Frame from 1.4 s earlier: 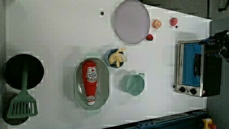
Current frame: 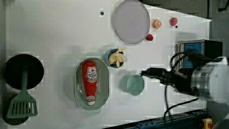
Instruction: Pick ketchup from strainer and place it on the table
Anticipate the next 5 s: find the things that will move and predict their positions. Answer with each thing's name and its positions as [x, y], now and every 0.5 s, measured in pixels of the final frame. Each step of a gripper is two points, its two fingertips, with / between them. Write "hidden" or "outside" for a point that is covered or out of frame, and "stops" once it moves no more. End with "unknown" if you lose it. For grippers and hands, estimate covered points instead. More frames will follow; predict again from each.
red ketchup bottle: [90, 81] [90, 81] [90, 81] [90, 81] [90, 81] [88, 80] [95, 83] [112, 75] [149, 53] [175, 47] [175, 54]
black robot gripper: [141, 74]/[142, 72] [111, 84]/[110, 82] [96, 89]/[94, 87] [87, 88]/[84, 87] [88, 82]/[84, 81] [85, 78]/[82, 77] [92, 80]/[88, 79] [109, 70]/[106, 69] [146, 48]/[144, 46] [173, 42]/[171, 41] [173, 51]/[171, 49]

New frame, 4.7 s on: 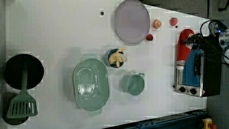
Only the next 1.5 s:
red ketchup bottle: [185, 48] [166, 59] [149, 64] [146, 64]
black robot gripper: [182, 43]/[181, 42] [165, 56]/[163, 55] [148, 61]/[146, 60] [149, 58]/[148, 57]

